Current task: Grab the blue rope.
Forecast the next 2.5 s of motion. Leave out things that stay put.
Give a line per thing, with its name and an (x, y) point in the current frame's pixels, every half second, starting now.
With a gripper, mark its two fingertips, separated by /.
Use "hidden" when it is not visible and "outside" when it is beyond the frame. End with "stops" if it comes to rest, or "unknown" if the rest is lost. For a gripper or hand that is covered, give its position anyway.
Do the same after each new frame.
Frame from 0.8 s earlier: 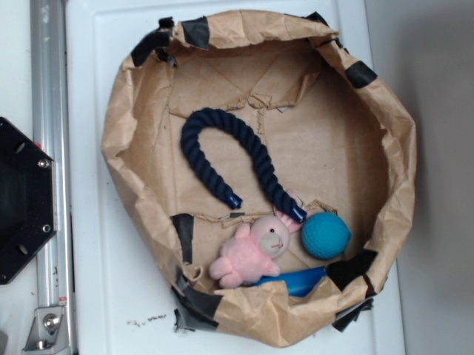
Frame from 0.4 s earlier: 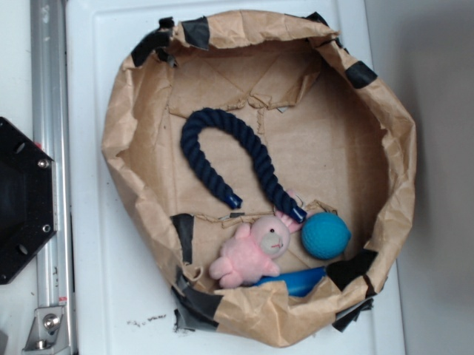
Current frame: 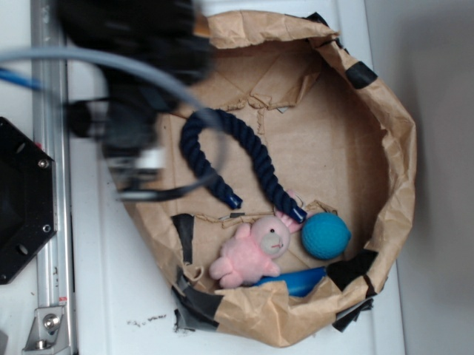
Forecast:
dark blue rope: (236, 157) (236, 157) (236, 157) (239, 155) (245, 153) (250, 151)
black robot gripper: (141, 100)/(191, 96) (195, 134)/(244, 120) (235, 159)/(279, 139) (252, 162)/(287, 144) (271, 158)/(295, 144) (285, 155)/(301, 145)

